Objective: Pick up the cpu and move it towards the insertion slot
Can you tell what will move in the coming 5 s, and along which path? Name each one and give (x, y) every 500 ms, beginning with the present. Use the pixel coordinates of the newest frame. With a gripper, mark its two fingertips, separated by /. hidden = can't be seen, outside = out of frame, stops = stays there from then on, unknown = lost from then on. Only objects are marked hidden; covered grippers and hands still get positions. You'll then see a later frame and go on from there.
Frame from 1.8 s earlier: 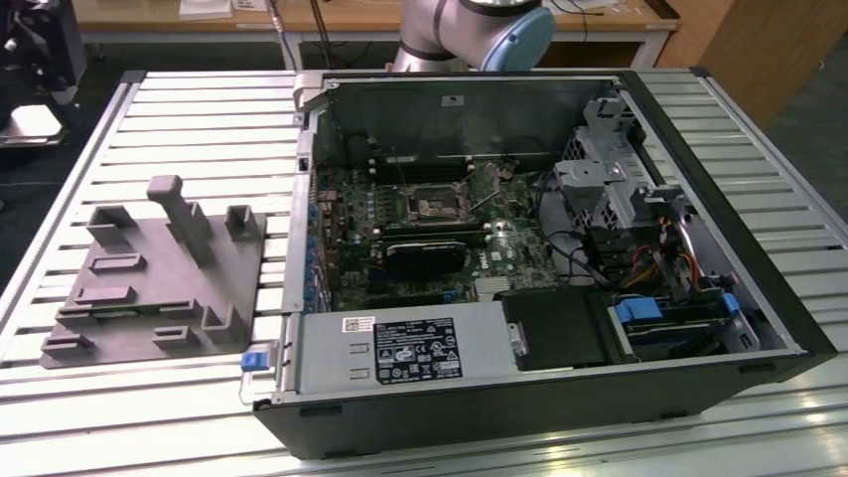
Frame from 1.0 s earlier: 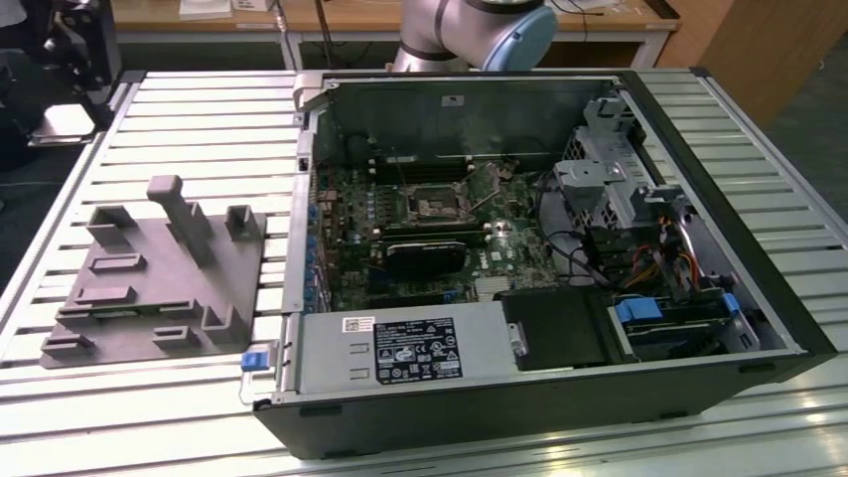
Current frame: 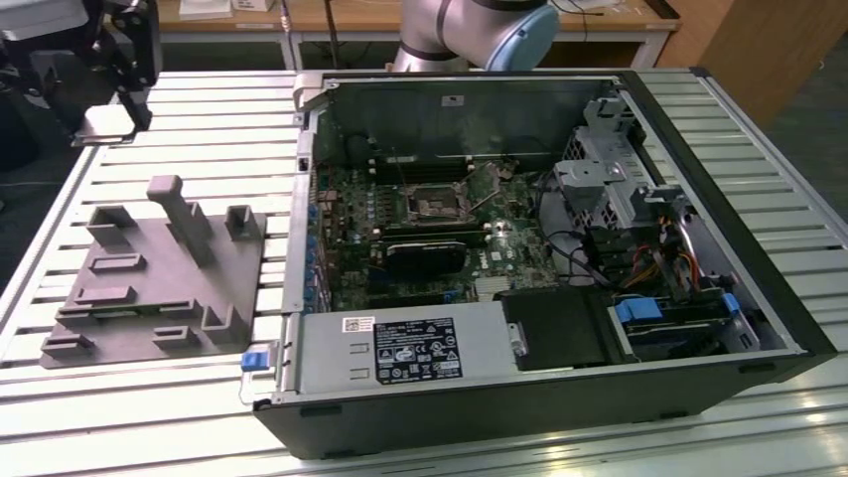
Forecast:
silver cpu chip: (105, 125) (120, 125) (135, 125) (150, 125) (164, 125) (178, 125) (191, 125) (206, 125) (221, 125) (235, 125) (248, 126)
gripper: (141, 125)/(83, 127) (156, 126)/(99, 128) (171, 126)/(114, 129) (185, 127)/(130, 129) (199, 127)/(144, 130) (211, 128)/(156, 130) (223, 128)/(168, 131) (238, 129)/(184, 131) (253, 129)/(200, 131) (267, 129)/(214, 131) (280, 129)/(228, 132)

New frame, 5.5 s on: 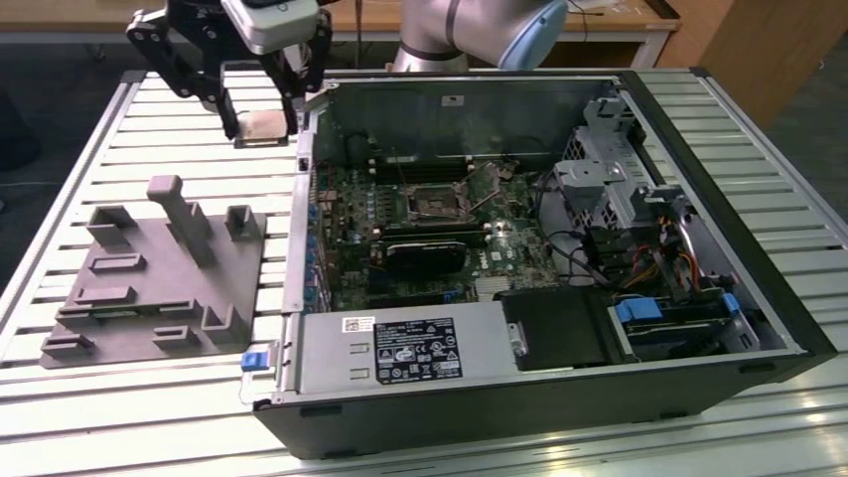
silver cpu chip: (260, 126) (269, 126) (277, 126) (286, 126) (296, 126) (307, 126) (319, 125) (330, 124) (341, 123) (352, 123) (363, 123)
gripper: (290, 129)/(238, 132) (298, 129)/(247, 132) (306, 130)/(255, 132) (315, 130)/(265, 132) (324, 129)/(274, 132) (335, 129)/(286, 131) (346, 128)/(297, 130) (355, 128)/(306, 130) (365, 127)/(317, 129) (377, 127)/(330, 129) (388, 127)/(341, 129)

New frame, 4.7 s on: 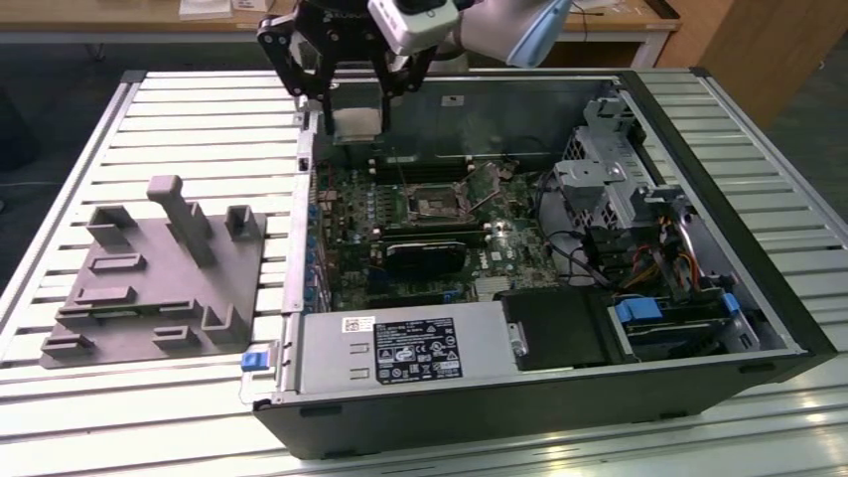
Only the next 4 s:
silver cpu chip: (356, 123) (367, 123) (378, 123) (388, 122) (399, 121) (409, 121) (418, 120) (425, 119) (429, 118)
gripper: (382, 127)/(334, 129) (392, 127)/(346, 129) (403, 126)/(356, 128) (412, 125)/(366, 127) (422, 124)/(377, 126) (431, 124)/(386, 126) (439, 124)/(395, 126) (447, 122)/(403, 124) (453, 120)/(409, 122)

